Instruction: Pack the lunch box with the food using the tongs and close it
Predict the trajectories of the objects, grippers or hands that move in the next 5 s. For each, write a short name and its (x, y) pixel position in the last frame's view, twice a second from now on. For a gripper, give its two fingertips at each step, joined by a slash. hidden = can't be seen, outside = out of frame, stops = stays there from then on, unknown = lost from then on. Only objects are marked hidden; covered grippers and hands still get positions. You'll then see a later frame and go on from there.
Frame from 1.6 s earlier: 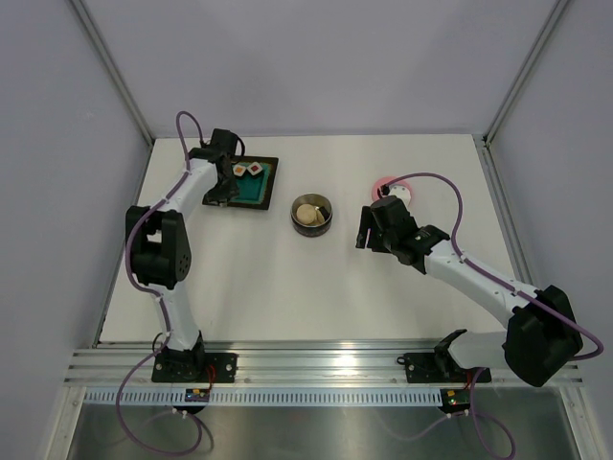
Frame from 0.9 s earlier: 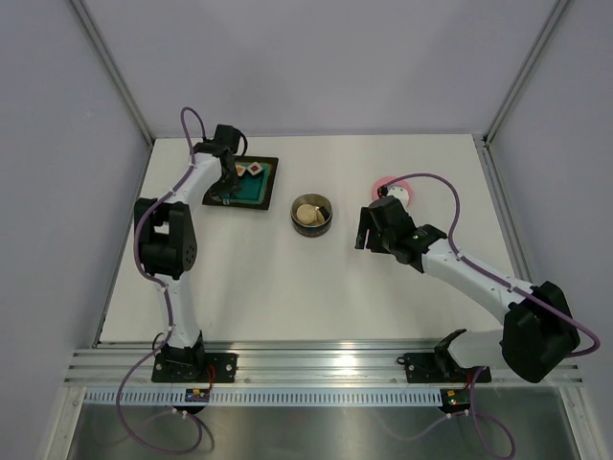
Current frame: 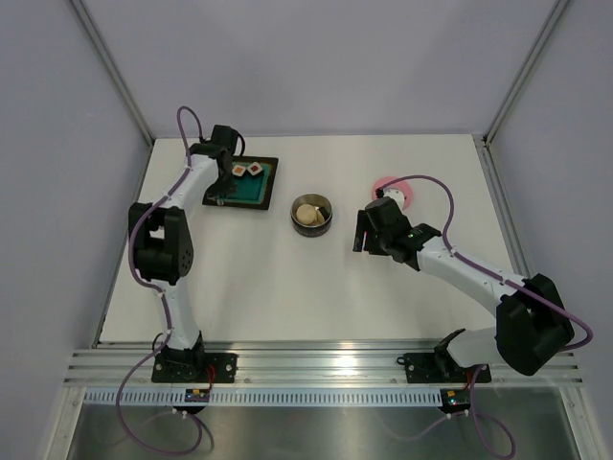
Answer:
pink-tipped metal tongs: (223, 178) (236, 188) (249, 198) (262, 208) (275, 218) (287, 228) (300, 245) (313, 270) (321, 287) stops
left gripper: (231, 193)/(213, 195) (240, 197)/(221, 198) (250, 201)/(229, 202) (259, 205)/(238, 206) (268, 209)/(246, 210) (278, 213)/(254, 214) (282, 216)/(258, 217) (280, 219)/(256, 220) (278, 222)/(253, 224) (277, 228)/(247, 230) (276, 232)/(245, 235)
right gripper: (355, 251)/(373, 254) (353, 248)/(370, 250) (352, 244)/(367, 247) (350, 241)/(364, 243) (348, 237)/(361, 239) (346, 234)/(358, 236) (349, 230)/(361, 232) (356, 226)/(370, 229) (366, 214)/(381, 217) (382, 187)/(398, 190) (382, 183)/(399, 185)

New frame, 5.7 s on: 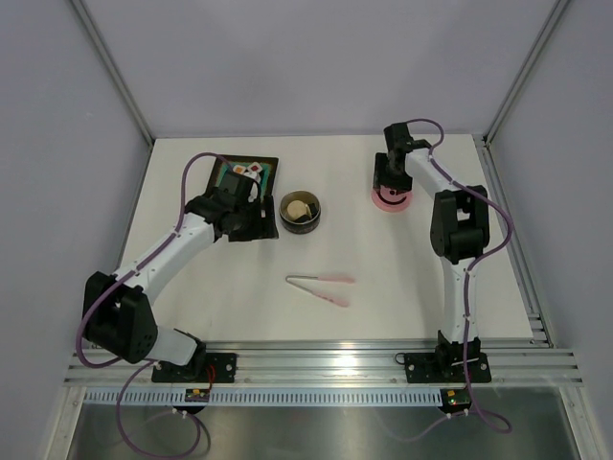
pink smiley lid: (392, 194) (391, 195) (390, 197) (390, 198) (389, 200) (388, 201) stops
right gripper: (375, 189)/(392, 192) (375, 191)/(390, 195) (374, 193)/(389, 197) (374, 195)/(387, 200) (373, 197)/(386, 203) (373, 199)/(384, 206) stops

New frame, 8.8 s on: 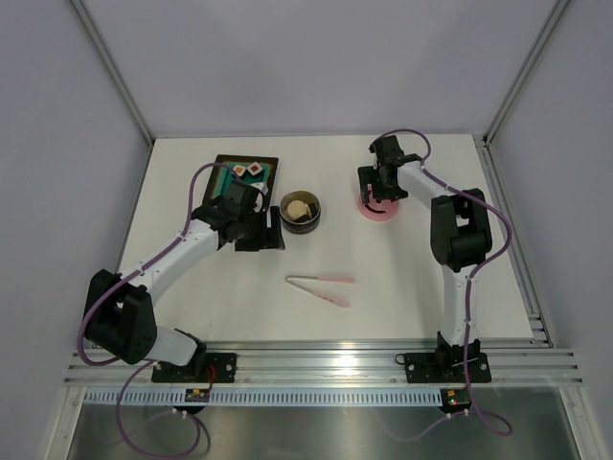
pink smiley lid: (378, 203) (377, 209) (375, 216) (374, 222) (373, 228) (371, 234) (370, 241) (368, 247) (367, 253) stops
left gripper: (283, 248)/(250, 250) (289, 249)/(259, 251) (296, 251)/(268, 252) (303, 252)/(277, 253) (310, 253)/(286, 254) (317, 254)/(296, 255) (324, 256)/(305, 256) (331, 257)/(314, 257) (338, 258)/(323, 258) (340, 256)/(325, 257) (334, 251)/(317, 253)
right gripper: (364, 202)/(380, 202) (363, 209)/(378, 210) (361, 216)/(376, 217) (360, 222)/(374, 224) (358, 229)/(371, 232) (357, 236)/(369, 239) (355, 242)/(367, 246) (354, 249)/(365, 254) (352, 256)/(362, 261) stops

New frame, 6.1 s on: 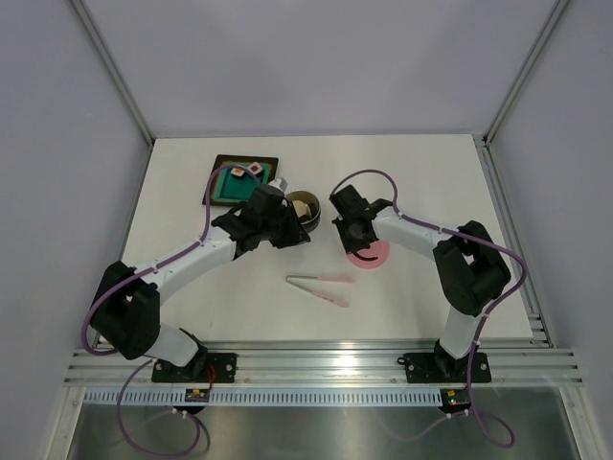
left gripper: (309, 241)/(289, 246) (308, 243)/(288, 248) (313, 245)/(292, 249) (317, 246)/(298, 250) (322, 247)/(303, 251) (326, 248)/(308, 251) (331, 249)/(313, 252) (336, 250)/(319, 253) (340, 252)/(324, 254) (345, 253)/(329, 255) (346, 252)/(331, 254)

